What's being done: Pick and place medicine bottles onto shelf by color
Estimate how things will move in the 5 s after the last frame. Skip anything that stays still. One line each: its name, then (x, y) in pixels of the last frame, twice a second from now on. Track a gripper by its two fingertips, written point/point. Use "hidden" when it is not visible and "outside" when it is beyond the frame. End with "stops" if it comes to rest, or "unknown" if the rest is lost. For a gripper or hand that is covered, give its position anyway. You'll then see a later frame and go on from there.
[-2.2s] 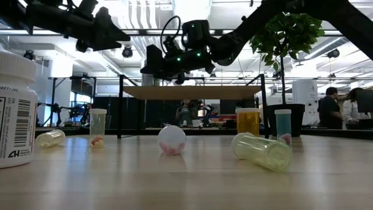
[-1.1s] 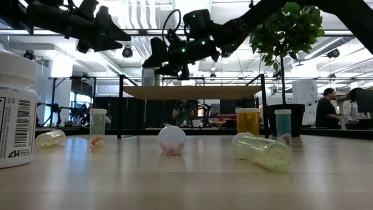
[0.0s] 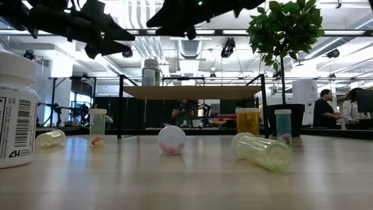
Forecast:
white labelled medicine bottle: (7, 110) (7, 110) (7, 110) (7, 110) (7, 110) (7, 110) (7, 110) (10, 110) (12, 98) (76, 35) (117, 32)
robot's left gripper: (130, 49)/(134, 39) (135, 56)/(138, 46) (133, 48)/(133, 35) (122, 43)/(115, 25) (109, 22)/outside (64, 13)/outside (38, 61)/outside (36, 83)/outside (29, 80)/outside (80, 16)/outside (140, 24)/(136, 18)
robot's right gripper: (151, 27)/(159, 34) (178, 20)/(185, 29) (186, 7)/(191, 21) (208, 20)/(211, 33) (219, 3)/(222, 17) (219, 5)/(222, 18) (220, 11)/(223, 23) (219, 8)/(221, 20) (219, 8)/(221, 19) (219, 8)/(221, 19) (219, 12)/(221, 22)

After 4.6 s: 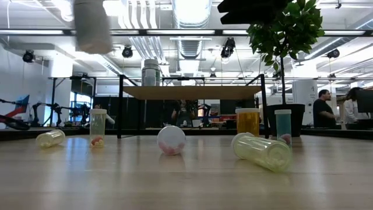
white labelled medicine bottle: (92, 21) (123, 35) (154, 49) (173, 65) (172, 75) stops
robot's left gripper: (99, 9)/outside (146, 26)/(144, 21) (169, 42)/(168, 39) (172, 58)/(171, 57) (169, 68)/(169, 66) (169, 64)/(169, 62) (171, 59)/(172, 57) (173, 36)/(175, 34) outside (141, 13)/(143, 6) (139, 32)/(142, 26)
robot's right gripper: (219, 8)/(221, 19) (217, 13)/(220, 23) (214, 19)/(219, 28) (212, 14)/(216, 22) (212, 14)/(216, 22) (212, 14)/(216, 22) (212, 13)/(216, 21) (212, 13)/(216, 21) (218, 42)/(224, 47) (233, 59)/(235, 66) (239, 77)/(243, 85)

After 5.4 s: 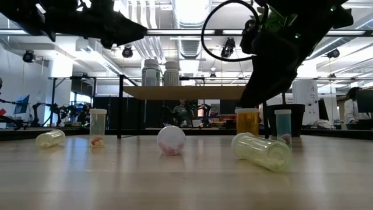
amber pill bottle with white cap: (247, 125) (246, 125) (248, 127) (255, 131) (255, 131) (254, 131) (254, 131) (254, 131) (253, 131) (257, 131) (253, 120)
blue pill vial with white cap: (284, 130) (284, 130) (284, 130) (284, 130) (284, 130) (284, 130) (284, 130) (284, 130) (284, 130) (290, 128) (293, 128)
robot's left gripper: (143, 36)/(146, 31) (143, 36)/(146, 30) (143, 36)/(146, 31) (143, 36)/(146, 31) (143, 36)/(146, 31) (147, 42)/(150, 37) (147, 39)/(150, 33) (147, 35)/(150, 30) stops
robot's right gripper: (243, 100)/(248, 105) (239, 95)/(245, 97) (242, 107)/(249, 109) (238, 104)/(246, 107) (239, 109)/(249, 111) (243, 113)/(250, 114) (241, 101)/(245, 102) (242, 95)/(240, 92) (252, 99)/(244, 98) (275, 132)/(258, 128) (259, 126)/(249, 125)

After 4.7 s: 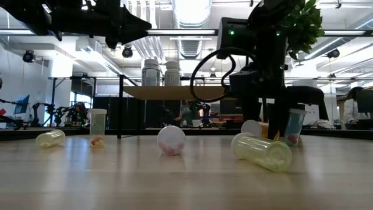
amber pill bottle with white cap: (260, 131) (248, 113) (218, 55) (222, 50) (225, 54) (229, 62) (231, 69) (227, 79) stops
robot's right gripper: (271, 137)/(255, 133) (251, 113)/(244, 112) (215, 56)/(214, 60) (217, 49)/(223, 51) (219, 54)/(226, 56) (224, 63)/(231, 64) (226, 72)/(234, 74) (223, 78)/(231, 79) stops

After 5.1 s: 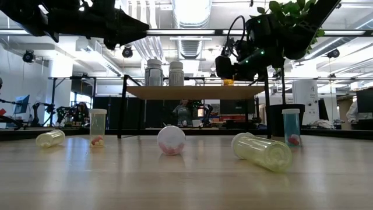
robot's left gripper: (146, 35)/(148, 28) (145, 36)/(147, 30) (144, 33)/(146, 27) (139, 30)/(141, 23) stops
robot's right gripper: (223, 80)/(233, 81) (222, 78)/(234, 79) (215, 74)/(230, 76) (215, 66)/(231, 68) (216, 65)/(232, 67) (216, 68)/(232, 70) (214, 75)/(231, 77) (216, 74)/(229, 76) (218, 74)/(227, 75) (221, 73)/(230, 74) (226, 76)/(236, 75)

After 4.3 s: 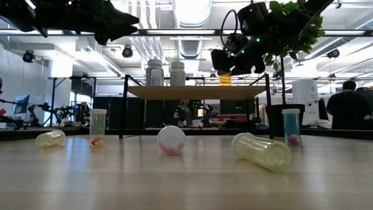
amber pill bottle with white cap: (224, 79) (227, 80) (230, 81) (233, 82) stops
robot's left gripper: (137, 29)/(138, 22) (137, 30)/(138, 22) (137, 30)/(138, 22) (137, 29)/(138, 22) (137, 28)/(138, 20) (137, 25)/(138, 15) (131, 27)/(131, 18) (129, 43)/(129, 34) (129, 43)/(129, 35) (127, 48)/(126, 43) (119, 33)/(118, 26)
robot's right gripper: (220, 73)/(229, 74) (224, 75)/(234, 75) (228, 77)/(237, 77) (226, 79)/(239, 78) (223, 68)/(240, 69) (214, 55)/(229, 59) (195, 32)/(206, 42) (188, 25)/(197, 36) (186, 25)/(194, 36) (185, 25)/(194, 37) (191, 30)/(198, 43)

